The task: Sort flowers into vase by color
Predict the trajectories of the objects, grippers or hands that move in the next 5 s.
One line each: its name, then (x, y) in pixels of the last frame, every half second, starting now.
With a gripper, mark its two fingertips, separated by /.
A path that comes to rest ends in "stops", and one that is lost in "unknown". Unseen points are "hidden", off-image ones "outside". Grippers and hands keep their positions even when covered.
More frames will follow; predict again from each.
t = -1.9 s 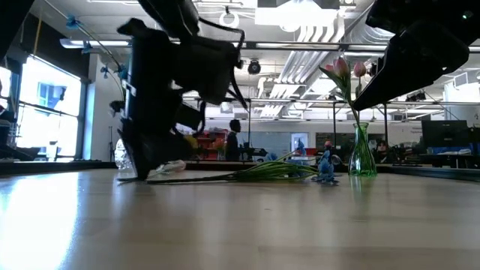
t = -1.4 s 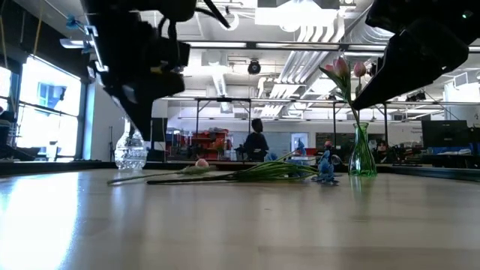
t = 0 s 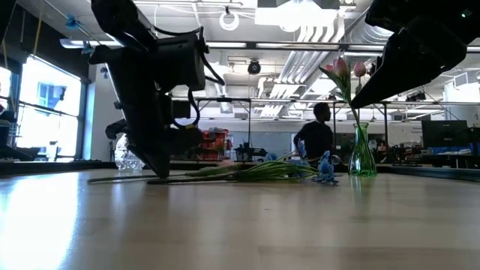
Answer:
pink tulip: (174, 173) (187, 130) (270, 36) (274, 31) (275, 31) (309, 36) (352, 38) (382, 36) (377, 37) (366, 53) (361, 71)
robot's left gripper: (155, 184)/(156, 184) (179, 127)/(179, 127) (250, 46)/(250, 46) (270, 35)/(270, 35) (269, 38)/(269, 37) (253, 76)/(256, 75) (240, 100)/(245, 100) stops
robot's right gripper: (352, 105)/(352, 105) (347, 111)/(343, 114) (309, 64)/(307, 80) outside/(299, 25) outside/(301, 11) (305, 17)/(304, 18) (359, 24)/(359, 24) (385, 24)/(385, 24) (376, 26)/(376, 26) (360, 48)/(360, 48) (362, 55)/(362, 55)

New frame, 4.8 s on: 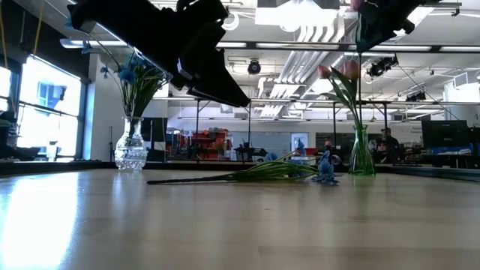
pink tulip: (360, 67) (364, 80) (357, 97) (355, 99) (355, 99) (356, 99) (356, 101) stops
robot's left gripper: (240, 103)/(246, 103) (241, 103)/(246, 103) (241, 103)/(246, 103) (241, 103)/(246, 103) (240, 103)/(246, 103) (240, 103)/(246, 103) (240, 103)/(246, 103) (240, 103)/(246, 103) (239, 106)/(245, 105) (231, 130)/(237, 128) (229, 144)/(235, 142)
robot's right gripper: (359, 51)/(359, 51) (365, 65)/(366, 65) (360, 70)/(370, 69) (364, 79)/(369, 78) (372, 67)/(376, 67) (352, 43)/(358, 47) (344, 62)/(346, 63) (349, 69)/(349, 69) (357, 40)/(366, 44) (375, 12)/(379, 25) (367, 37)/(362, 56)

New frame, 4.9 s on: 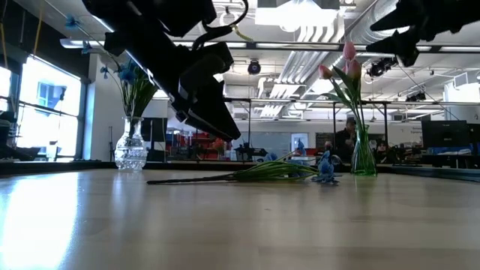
blue flower bunch: (263, 171) (266, 172) (263, 172) (267, 48) (251, 15) (254, 24) (256, 33) (258, 41) (249, 57) (214, 16) hidden
robot's left gripper: (231, 140)/(237, 137) (228, 181)/(234, 184) (220, 180)/(221, 180) (243, 72)/(243, 72) (249, 25)/(249, 25) (248, 40)/(248, 39) (246, 67)/(249, 60) (269, 68)/(274, 64) (262, 89)/(262, 89) (224, 25)/(224, 25) outside
robot's right gripper: (370, 31)/(367, 49) (361, 45)/(355, 64) (369, 93)/(358, 107) (336, 115)/(323, 124) (264, 9)/(262, 25) (243, 13)/(244, 17) (255, 50)/(255, 50) (249, 49)/(249, 50) (262, 30)/(262, 42) (290, 58)/(287, 69) (239, 63)/(238, 70)

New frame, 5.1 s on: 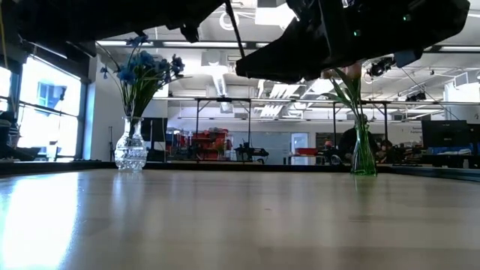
blue flower bunch: hidden hidden (213, 10) (211, 15) (183, 24) (148, 33) (121, 43) (125, 56) (129, 69) (136, 73) (140, 74)
clear glass vase: (131, 146) (131, 146) (131, 146) (131, 146) (131, 146) (131, 146) (131, 146) (131, 146) (133, 146) (144, 147) (148, 146)
robot's left gripper: outside (239, 32)/(239, 28) (231, 46)/(231, 38) (233, 34)/(233, 29) (202, 29)/(202, 29) (156, 35)/(156, 35) (118, 50)/(118, 50) (116, 63)/(116, 63) (119, 77)/(119, 77) (129, 85)/(129, 85) (132, 74)/(132, 74)
robot's right gripper: (237, 65)/(237, 70) (245, 84)/(245, 85) (247, 89)/(247, 89) (251, 101)/(251, 101) (254, 111)/(255, 113) (258, 122)/(262, 124) stops

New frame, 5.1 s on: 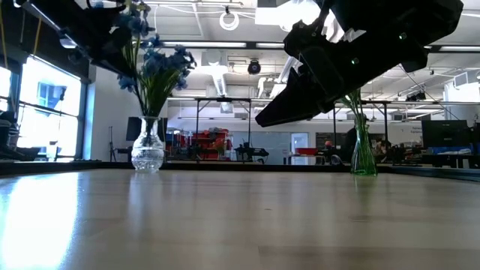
blue flower bunch: (141, 74) (143, 77) (144, 79) (147, 81) (152, 82) (155, 81) (156, 81) (157, 81) (157, 81) (160, 88) (164, 96)
clear glass vase: (148, 146) (149, 147) (151, 147) (154, 147) (159, 147) stops
robot's left gripper: (131, 75)/(131, 75) (132, 86)/(132, 86) (131, 88)/(131, 88) (136, 88)/(136, 88) (139, 91)/(139, 91) (139, 90)/(143, 89) (133, 88)/(140, 86) (128, 60)/(133, 54) (132, 40)/(138, 34) (154, 54)/(155, 53) (158, 68)/(158, 68)

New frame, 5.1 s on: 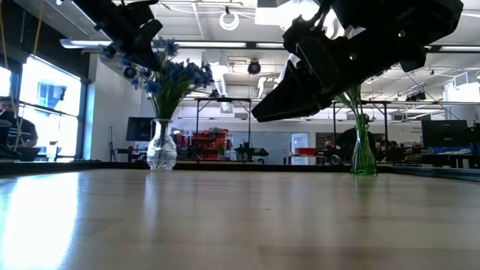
robot's left gripper: (159, 71)/(159, 71) (159, 75)/(160, 75) (154, 59)/(159, 56) (153, 58)/(159, 56) (158, 74)/(160, 74) (139, 10)/(140, 7) (94, 102)/(95, 100) (127, 125)/(133, 123) (146, 108)/(158, 106) (145, 121)/(156, 122) (163, 132)/(174, 134)

